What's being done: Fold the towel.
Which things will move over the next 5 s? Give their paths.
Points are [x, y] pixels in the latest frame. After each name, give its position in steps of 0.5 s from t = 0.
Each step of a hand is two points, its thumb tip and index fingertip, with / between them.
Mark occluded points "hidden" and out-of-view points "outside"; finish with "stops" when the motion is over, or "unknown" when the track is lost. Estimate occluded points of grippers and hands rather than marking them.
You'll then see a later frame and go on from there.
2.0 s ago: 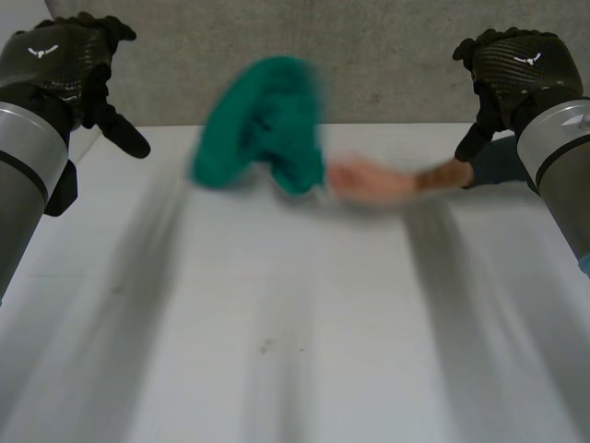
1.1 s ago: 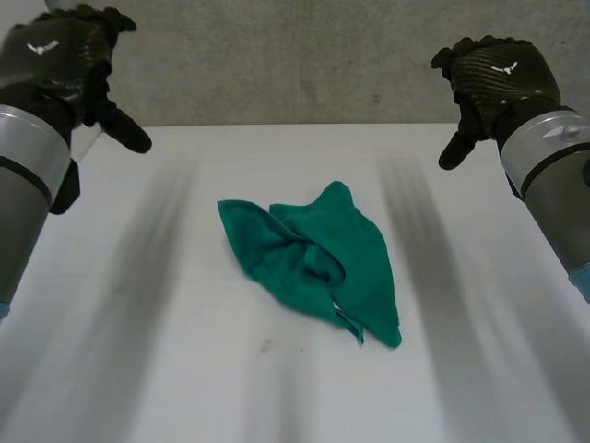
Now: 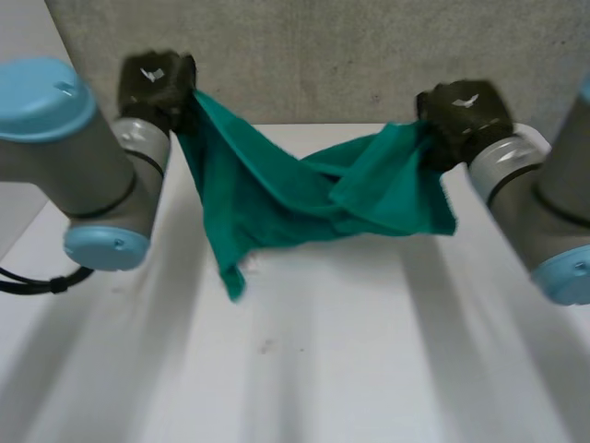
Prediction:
green towel: [309, 189] [304, 212] [299, 235] [295, 245] [296, 201] [297, 156] [285, 112] [289, 215] [305, 270] [304, 262] [298, 243]
left robot hand: [189, 129]/[194, 103] [182, 156]/[187, 131] [176, 183]/[181, 158] [163, 193]/[169, 169] [127, 134]/[132, 112] [90, 74]/[96, 55] [87, 122]/[91, 99] [89, 249]/[97, 228] [110, 284]/[125, 258] [117, 277]/[130, 253] [118, 266]/[127, 245]
right robot hand: [430, 166]/[421, 131] [403, 209]/[393, 178] [376, 252]/[365, 224] [367, 265]/[354, 241] [427, 158]/[416, 141] [488, 52]/[478, 40] [463, 103]/[448, 75] [474, 247]/[446, 212] [500, 290]/[468, 260] [494, 282]/[465, 252] [481, 268]/[455, 235]

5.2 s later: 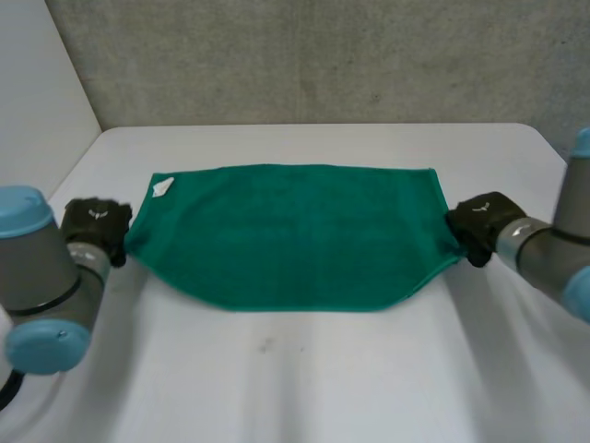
green towel: [295, 235] [308, 260] [318, 254] [318, 252] [318, 253] [348, 256] [382, 258] [391, 260] [396, 260] stops
left robot hand: [119, 262]/[126, 242] [108, 288]/[121, 259] [147, 226]/[159, 183] [143, 220]/[157, 166] [144, 239]/[160, 183] [142, 252]/[160, 191] [138, 259]/[156, 192] [138, 267]/[157, 199] [136, 269]/[154, 198] [137, 274]/[156, 202] [147, 286]/[168, 214]
right robot hand: [476, 262]/[452, 229] [517, 276]/[487, 240] [490, 240]/[469, 195] [483, 243]/[469, 196] [473, 275]/[459, 240] [529, 275]/[515, 243] [583, 268]/[569, 237] [577, 281]/[566, 254] outside [537, 220]/[524, 171] [575, 285]/[568, 256]

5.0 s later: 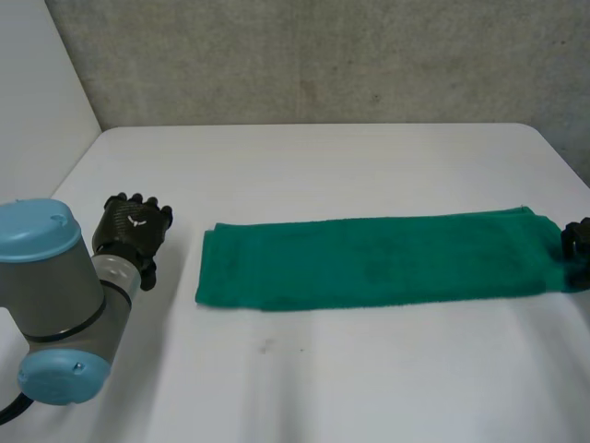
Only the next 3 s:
green towel: [396, 260] [422, 264] [368, 264] [345, 264] [345, 263] [345, 263] [306, 263]
left robot hand: [147, 286]/[168, 214] [145, 280]/[161, 205] [141, 272]/[159, 195] [165, 267]/[185, 188] [207, 262]/[230, 183] [210, 264]/[232, 183] [194, 248]/[212, 162]
right robot hand: [575, 285]/[568, 256] outside [300, 295]/[249, 256] [351, 290]/[312, 254] [436, 282]/[416, 252] [453, 294]/[434, 263] [323, 288]/[286, 250]

